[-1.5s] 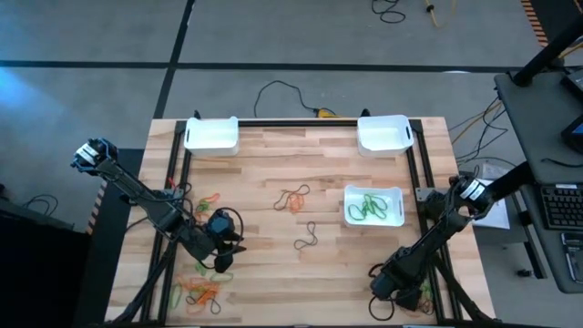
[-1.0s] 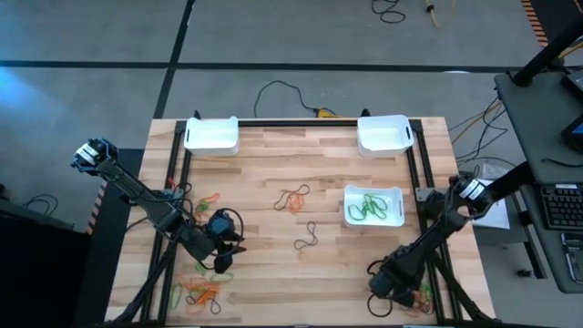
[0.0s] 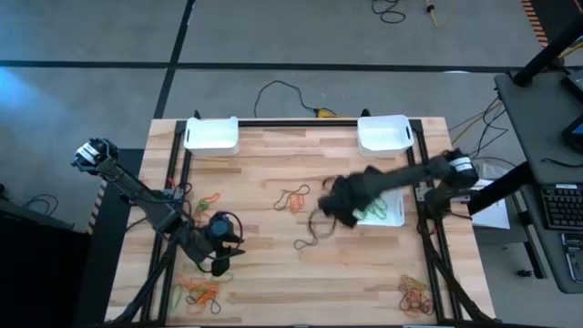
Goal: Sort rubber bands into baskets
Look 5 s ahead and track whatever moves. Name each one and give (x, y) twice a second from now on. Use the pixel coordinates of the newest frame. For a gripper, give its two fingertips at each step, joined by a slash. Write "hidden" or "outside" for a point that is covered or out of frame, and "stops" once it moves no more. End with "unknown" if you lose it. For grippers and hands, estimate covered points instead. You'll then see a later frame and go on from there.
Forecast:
orange rubber band: (414, 296) (414, 296) (414, 296) (414, 296) (414, 296) (414, 296) (412, 296) (403, 289) (347, 267) (310, 248) (297, 236)
robot's left gripper: (243, 244)/(244, 253) (234, 242)/(235, 251) (241, 228)/(242, 237) (249, 222)/(249, 231) (247, 230)/(248, 237) (248, 231)/(249, 238) (250, 234)/(250, 241) stops
robot's right gripper: (361, 197)/(361, 196) (370, 200)/(371, 199) (356, 219)/(366, 212) (406, 283)/(416, 277) (415, 276)/(424, 271) (408, 288)/(416, 282) (408, 289)/(414, 284) (404, 281)/(404, 281) (337, 259)/(337, 259) (306, 234)/(306, 233) (341, 279)/(347, 268)

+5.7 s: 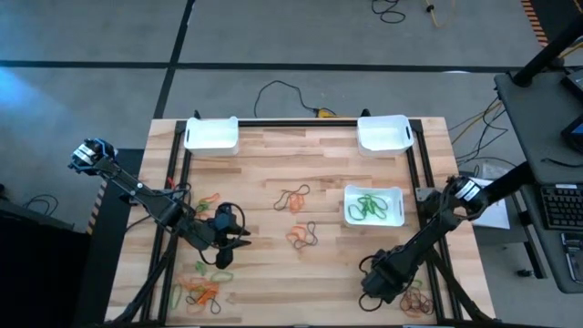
green rubber band: (221, 277) (221, 277) (221, 277) (221, 277) (221, 277) (221, 277) (221, 277) (230, 275) (245, 272) (254, 271) hidden
robot's left gripper: (250, 236)/(251, 243) (251, 236)/(251, 243) (251, 236)/(251, 243) (249, 238)/(250, 245) (239, 247)/(239, 254) (221, 264)/(221, 271) (215, 270)/(216, 277) (216, 270)/(216, 270) (232, 274)/(232, 274) (272, 255)/(272, 255) (310, 260)/(310, 260)
robot's right gripper: (403, 286)/(409, 278) (402, 276)/(402, 276) (378, 259)/(378, 258) (372, 199)/(372, 199) (366, 209)/(369, 209) (345, 196)/(356, 190) (335, 204)/(344, 196) (337, 202)/(345, 193) (348, 203)/(355, 192) (358, 218)/(364, 206) (346, 272)/(347, 258)

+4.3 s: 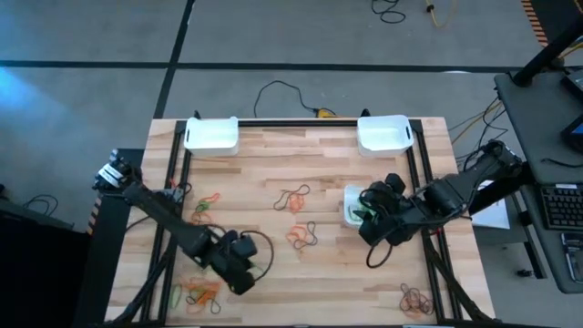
green rubber band: (254, 271) hidden hidden hidden hidden hidden (349, 206) (354, 204) (360, 203) (361, 202) hidden
robot's left gripper: (254, 266)/(254, 266) (295, 251)/(295, 251) (323, 277)/(323, 277) (323, 278)/(323, 278) (322, 277)/(322, 278) (285, 256)/(287, 268) (238, 248)/(242, 260) (213, 253)/(218, 265) (193, 263)/(198, 274) (198, 264)/(202, 273) (231, 260)/(231, 260)
robot's right gripper: (355, 212)/(361, 200) (351, 245)/(354, 232) (345, 285)/(345, 272) (327, 286)/(328, 274) (325, 281)/(325, 280) (343, 255)/(343, 254) (364, 200)/(365, 199) (362, 205)/(365, 204) (346, 193)/(356, 188) (338, 182)/(348, 176) (321, 203)/(327, 192)

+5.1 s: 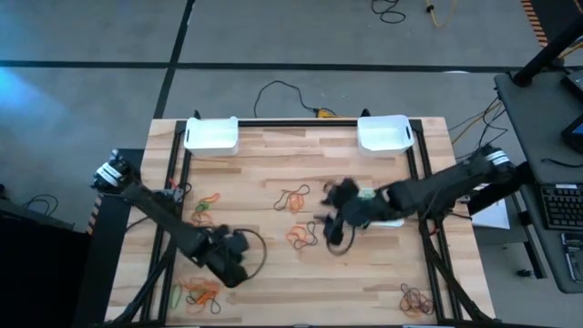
robot's left gripper: (247, 258)/(247, 258) (295, 272)/(295, 272) (297, 279)/(297, 288) (272, 275)/(273, 289) (237, 284)/(240, 297) (231, 284)/(234, 294) (230, 276)/(233, 286) (222, 248)/(228, 256) (207, 222)/(213, 228) (203, 199)/(210, 202) (205, 203)/(210, 205)
robot's right gripper: (314, 217)/(319, 204) (315, 276)/(314, 262) (306, 291)/(306, 277) (296, 293)/(296, 279) (283, 285)/(283, 273) (284, 270)/(284, 270) (348, 208)/(348, 208) (365, 203)/(365, 203) (359, 206)/(368, 202) (352, 194)/(362, 188) (349, 189)/(358, 182)

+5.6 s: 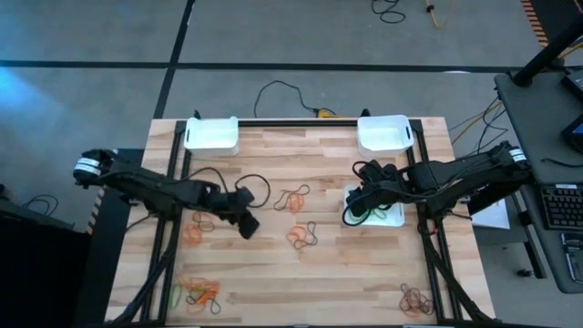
green rubber band: hidden hidden (312, 225) (299, 218) (286, 210) (276, 207) (274, 208) hidden hidden hidden hidden
robot's left gripper: (257, 222)/(257, 222) (288, 239)/(288, 239) (311, 219)/(311, 219) (292, 203)/(292, 203) (275, 207)/(275, 207) (274, 212)/(277, 215) (261, 214)/(266, 221) (240, 220)/(244, 227) stops
robot's right gripper: (350, 192)/(360, 184) (333, 225)/(338, 212) (317, 245)/(321, 231) (317, 242)/(321, 227) (306, 242)/(310, 227) (294, 241)/(298, 227) (276, 228)/(280, 215) (270, 218)/(272, 207) (269, 219)/(270, 208) (269, 213)/(270, 201) (267, 213)/(269, 202)

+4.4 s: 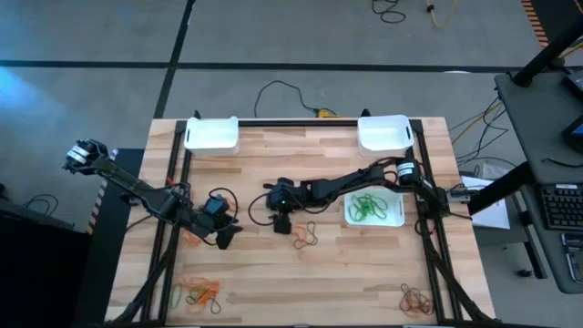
orange rubber band: (207, 294) (207, 294) (207, 294) (207, 294) (207, 294) (207, 294) (207, 294) (208, 293) (210, 290) (212, 286) (215, 282)
robot's left gripper: (239, 222)/(242, 229) (237, 222)/(241, 229) (237, 221)/(240, 228) (237, 222)/(240, 229) (229, 248)/(230, 256) (212, 268)/(213, 277) (186, 286)/(190, 298) (199, 281)/(200, 290) (200, 293)/(200, 293) (219, 270)/(219, 270) (264, 241)/(264, 241)
robot's right gripper: (269, 216)/(270, 202) (267, 213)/(268, 201) (266, 212)/(267, 205) (258, 205)/(258, 205) (345, 197)/(345, 197) (370, 203)/(370, 202) (364, 202)/(373, 195) (351, 202)/(359, 193) (350, 204)/(358, 195) (339, 205)/(346, 194) (312, 236)/(315, 222)

